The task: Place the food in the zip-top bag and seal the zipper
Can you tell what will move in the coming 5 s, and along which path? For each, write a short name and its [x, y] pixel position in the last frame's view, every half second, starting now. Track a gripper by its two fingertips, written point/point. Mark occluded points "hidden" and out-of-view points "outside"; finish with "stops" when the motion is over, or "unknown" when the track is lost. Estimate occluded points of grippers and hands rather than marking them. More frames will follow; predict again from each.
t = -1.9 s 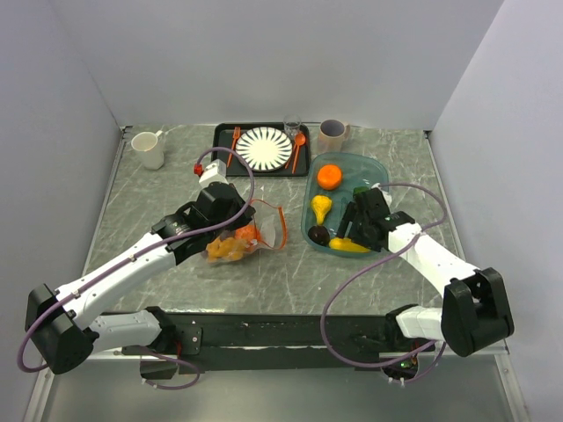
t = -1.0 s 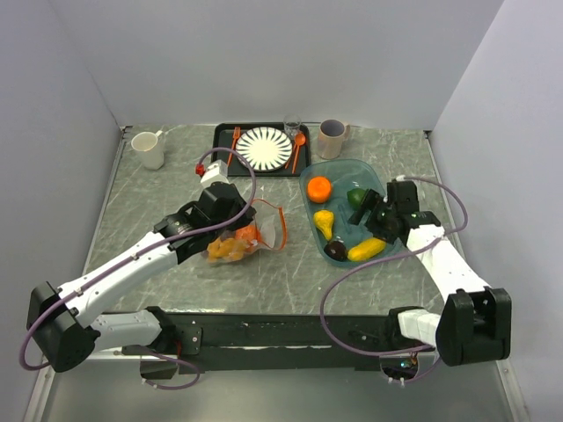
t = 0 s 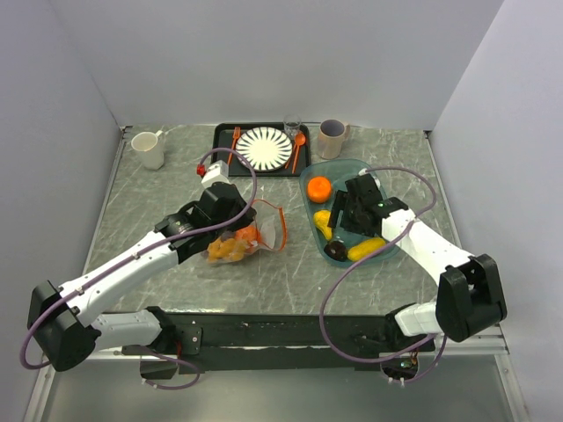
orange fruit: [319, 189] [322, 188] [323, 188] [323, 188] [323, 189] [322, 189] [323, 189] [327, 185] [329, 192] [324, 206] [313, 217]
robot's right gripper: [331, 225]/[356, 231] [320, 241]/[346, 243] [321, 228]/[349, 233] [320, 189]/[343, 200] [317, 186]/[338, 198] [318, 184]/[336, 195] [318, 190]/[330, 198] [322, 188]/[335, 195] [327, 198]/[341, 205] [318, 210]/[333, 214] [308, 224]/[323, 227]

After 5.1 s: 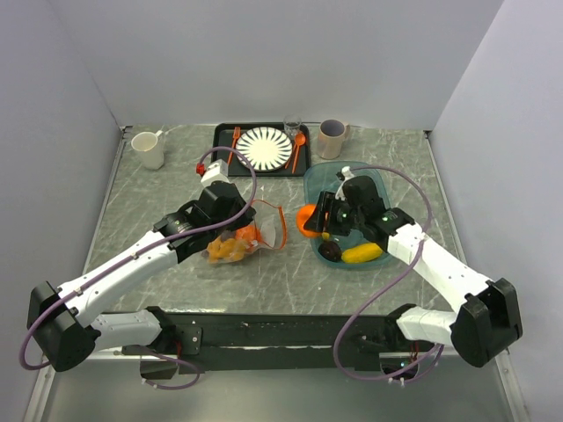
orange fruit: [311, 221] [275, 223] [250, 229] [246, 230] [243, 229] [237, 229] stops
yellow pear: [323, 222] [323, 222] [323, 222] [323, 222] [323, 222] [323, 222] [323, 222] [323, 222] [323, 222] [306, 225] [288, 227]
robot's right gripper: [305, 226]/[320, 228] [274, 234]/[288, 234] [245, 235]/[265, 234] [261, 219]/[279, 218] [265, 237]/[265, 237] [257, 227]/[264, 226] [321, 205]/[341, 209] [316, 216]/[337, 220] [319, 217]/[333, 220] [322, 203]/[336, 207] [287, 217]/[299, 219]

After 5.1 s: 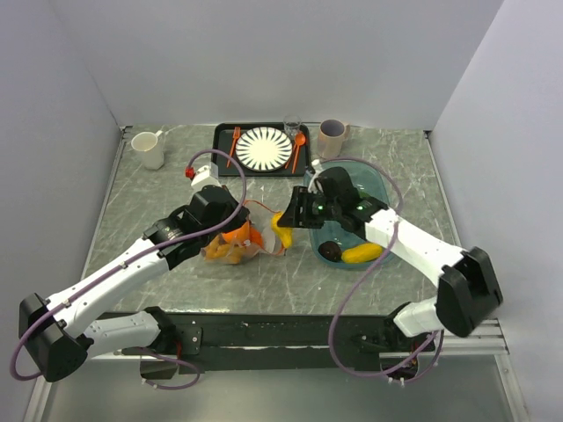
yellow pear: [282, 228] [264, 229] [257, 234] [272, 240] [273, 240] [270, 240] [265, 233] [253, 227] stops
robot's right gripper: [278, 223]/[291, 224] [259, 225]/[272, 224] [250, 230]/[263, 226] [251, 229]/[272, 223] [268, 231]/[291, 224] [270, 245]/[288, 237] [278, 237]/[281, 236] [260, 229]/[263, 228] [257, 240]/[266, 239] [268, 221]/[290, 216] [328, 194]/[355, 199]

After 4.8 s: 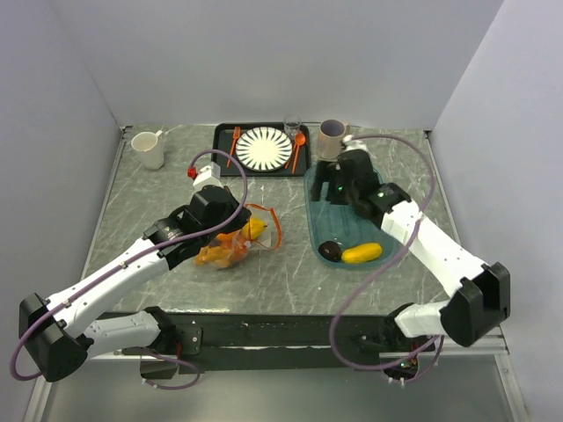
green avocado: hidden hidden [362, 201] [360, 198] [358, 197] [354, 194] [351, 191] [348, 190] [347, 190] [342, 189] [302, 206]
robot's right gripper: [311, 191]/[338, 193] [337, 197]/[364, 202] [346, 200]/[372, 204] [343, 202]/[370, 207] [343, 186]/[369, 191] [340, 191]/[366, 194] [338, 186]/[364, 188] [337, 191]/[362, 194] [337, 190]/[359, 195] [335, 192]/[357, 198] [294, 209]/[314, 208]

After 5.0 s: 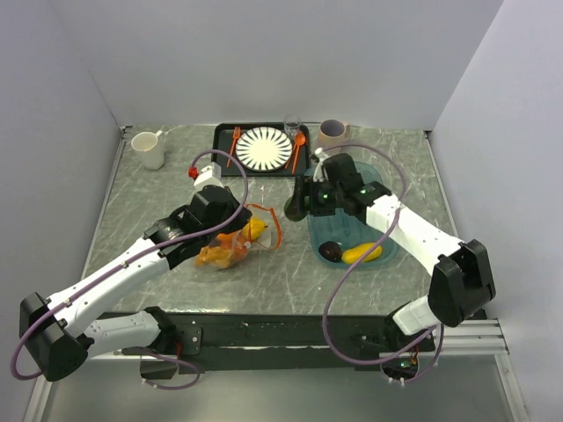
green avocado: [296, 208] [267, 224] [255, 229] [251, 232] stops
dark purple plum: [330, 251] [330, 251] [330, 251] [330, 251] [330, 251] [330, 251] [330, 251] [331, 252] [331, 252] [332, 252] [315, 242]
robot's left gripper: [250, 213]/[250, 213] [249, 212]/[249, 212] [249, 212]/[249, 212] [242, 208]/[242, 208] stops
robot's right gripper: [288, 212]/[307, 211] [259, 231]/[276, 228] [246, 236]/[263, 233] [240, 239]/[258, 233] [250, 226]/[275, 218] [312, 221]/[341, 224] [321, 238]/[349, 242] [321, 247]/[345, 251] [319, 250]/[342, 252] [321, 253]/[342, 254] [316, 234]/[336, 235]

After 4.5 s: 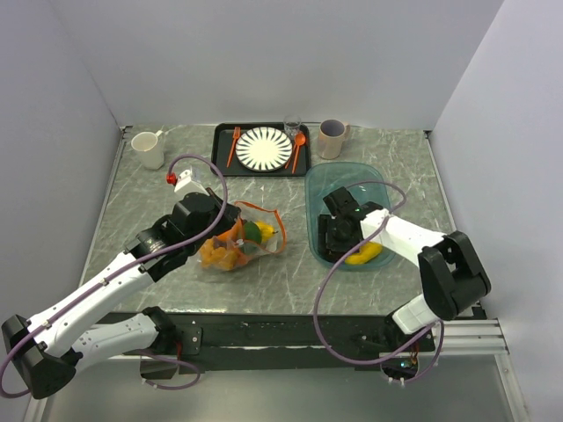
dark purple plum: [332, 252] [314, 241] [287, 233] [257, 229] [247, 229] [246, 220] [246, 218] [238, 224] [239, 224] [243, 219] [242, 219]
robot's right gripper: [321, 252]/[342, 253] [314, 233]/[334, 235] [274, 230]/[291, 229] [245, 228]/[262, 227] [231, 236]/[247, 234] [233, 213]/[251, 212] [232, 219]/[251, 217] [237, 215]/[259, 212] [295, 212]/[306, 214] [336, 222]/[360, 234] [346, 229]/[369, 241]

